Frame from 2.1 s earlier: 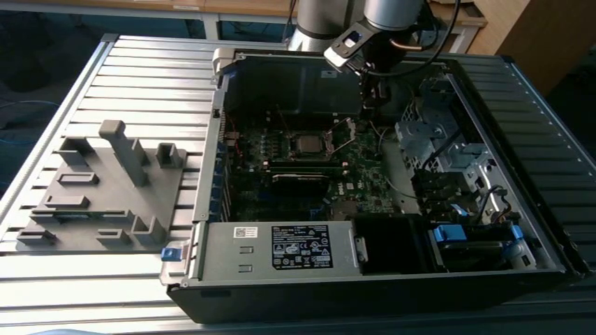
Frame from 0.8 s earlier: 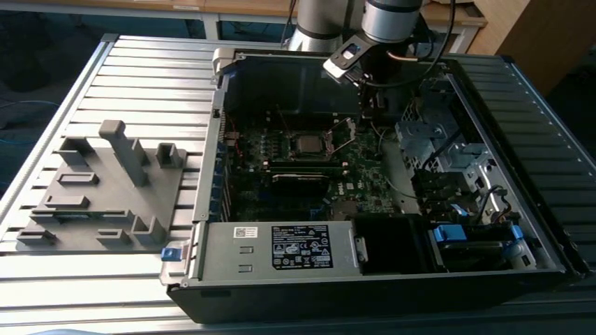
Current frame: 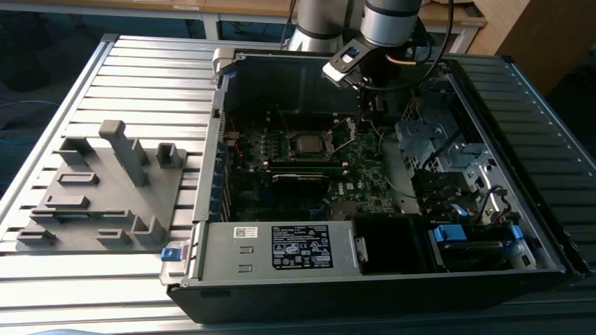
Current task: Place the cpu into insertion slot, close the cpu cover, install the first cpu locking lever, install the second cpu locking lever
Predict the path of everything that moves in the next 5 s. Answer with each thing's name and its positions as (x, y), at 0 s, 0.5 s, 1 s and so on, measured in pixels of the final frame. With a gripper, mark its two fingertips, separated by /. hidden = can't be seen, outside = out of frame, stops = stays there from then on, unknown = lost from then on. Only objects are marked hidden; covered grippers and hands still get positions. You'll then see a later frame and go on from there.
metal cpu socket cover: (342, 135) (342, 135) (341, 135) (340, 134) (339, 133) (334, 132) (328, 133) (313, 139) (310, 142) stops
gripper: (363, 128)/(363, 128) (363, 129)/(363, 128) (361, 129)/(361, 129) (361, 129)/(361, 129) (356, 129)/(356, 129) (349, 129)/(349, 129) (342, 129)/(342, 129) (337, 129)/(337, 129) (335, 129)/(335, 129) stops

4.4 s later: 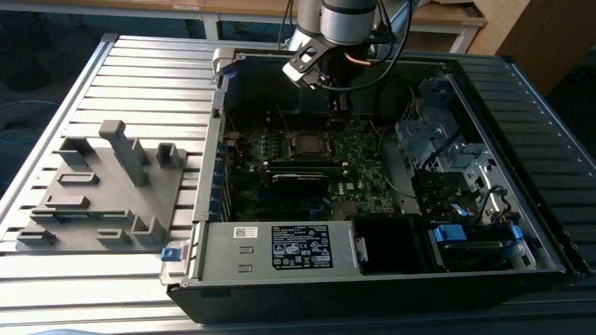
gripper: (335, 129)/(335, 129) (332, 129)/(332, 129) (329, 130)/(329, 130) (328, 130)/(328, 130) (327, 128)/(327, 128) (327, 128)/(327, 128) (326, 130)/(326, 130) (326, 131)/(326, 131) (324, 132)/(324, 132) stops

